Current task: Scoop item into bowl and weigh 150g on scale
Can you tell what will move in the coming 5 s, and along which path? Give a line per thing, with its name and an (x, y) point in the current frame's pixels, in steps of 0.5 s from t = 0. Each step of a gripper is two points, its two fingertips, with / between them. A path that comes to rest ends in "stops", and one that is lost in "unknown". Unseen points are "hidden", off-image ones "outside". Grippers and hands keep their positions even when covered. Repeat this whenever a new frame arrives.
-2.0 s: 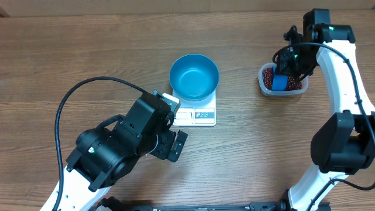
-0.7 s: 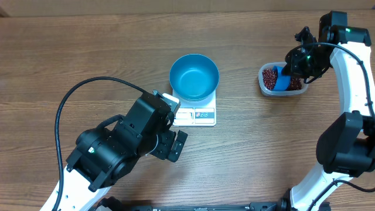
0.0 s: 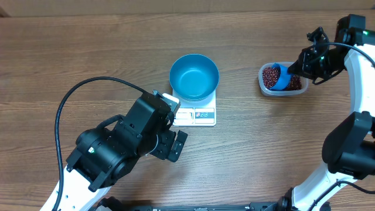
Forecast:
blue measuring scoop: (283, 76) (284, 76) (283, 76) (283, 77) (285, 74) (288, 70) (288, 60) (261, 55) (221, 65) (204, 70) (203, 70)
robot's right gripper: (291, 71)/(291, 71) (290, 74)/(290, 74) (288, 74)/(288, 74) (293, 74)/(293, 74) (301, 74)/(301, 74) (308, 73)/(308, 73) (314, 66)/(314, 66) (264, 60)/(264, 60) (227, 60)/(227, 60) (213, 67)/(213, 67) (207, 70)/(207, 70)

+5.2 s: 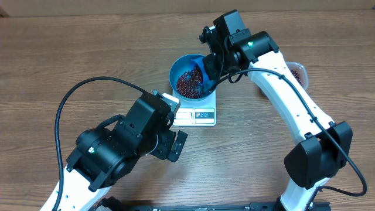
blue measuring scoop: (203, 70) (202, 62) (198, 64) (195, 64) hidden (193, 63) (306, 28) (302, 61) (290, 76) (285, 79) (277, 79)
robot's right gripper: (209, 68)/(209, 68) (213, 62)/(213, 62) (207, 65)/(207, 65) (202, 71)/(202, 71) (200, 72)/(200, 72) (205, 66)/(205, 66) (310, 36)/(310, 36) (302, 63)/(302, 63) (283, 72)/(283, 72) (280, 74)/(280, 74) (268, 78)/(268, 77)

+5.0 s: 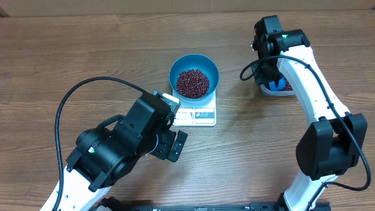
blue measuring scoop: (277, 79) (274, 79) (278, 78) (280, 77) (283, 78) (278, 74) (256, 62) (233, 50) (214, 52) (209, 57) (203, 62)
robot's right gripper: (268, 78)/(268, 77) (266, 78)/(266, 78) (276, 78)/(277, 78) (285, 77)/(285, 77) (291, 78)/(291, 78) (298, 78)/(298, 78) (306, 73)/(306, 73) (259, 50)/(259, 50) (226, 55)/(226, 55) (223, 57)/(223, 57) (213, 63)/(213, 63)

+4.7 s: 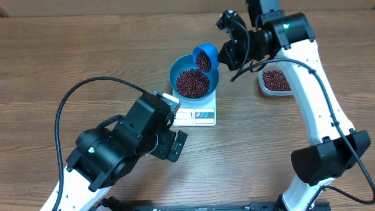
blue measuring scoop: (209, 57) (202, 62) (202, 62) (201, 64) (199, 66) (200, 67) (199, 67) (198, 66) stops
robot's right gripper: (220, 59)/(221, 59) (214, 63)/(214, 63) (214, 62)/(214, 62) (210, 66)/(210, 66) (211, 66)/(211, 66) (212, 68)/(212, 68) (209, 69)/(209, 69) (210, 68)/(210, 68) (210, 67)/(210, 67) (210, 70)/(210, 70) (209, 67)/(209, 67)

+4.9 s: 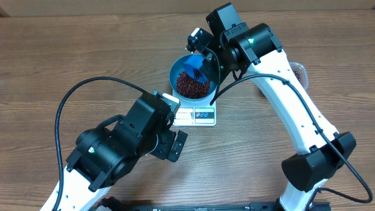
blue measuring scoop: (197, 67) (193, 66) (194, 66) (194, 66) (204, 64) (277, 55) (298, 72) (295, 77) (290, 79) (285, 79) (281, 79)
robot's right gripper: (209, 68)/(209, 68) (206, 70)/(206, 70) (207, 69)/(207, 69) (207, 69)/(207, 69) (217, 64)/(217, 64) (284, 57)/(284, 57) (298, 73)/(298, 73) (299, 71)/(299, 71) (290, 76)/(290, 76) (288, 79)/(288, 79) (275, 83)/(275, 83)

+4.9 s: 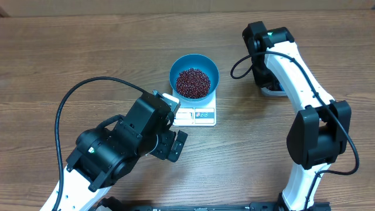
blue measuring scoop: (281, 79) (280, 79) (282, 79) (283, 78) (284, 78) (286, 77) (288, 74) (290, 69) (278, 63) (248, 59) (218, 55)
robot's right gripper: (278, 81)/(278, 81) (271, 82)/(271, 82) (277, 80)/(277, 80) (284, 77)/(284, 77) (282, 77)/(283, 77) (292, 79)/(292, 79) (294, 73)/(294, 73) (306, 73)/(306, 73) (298, 62)/(299, 62) (252, 48)/(252, 48) (231, 58)/(231, 58)

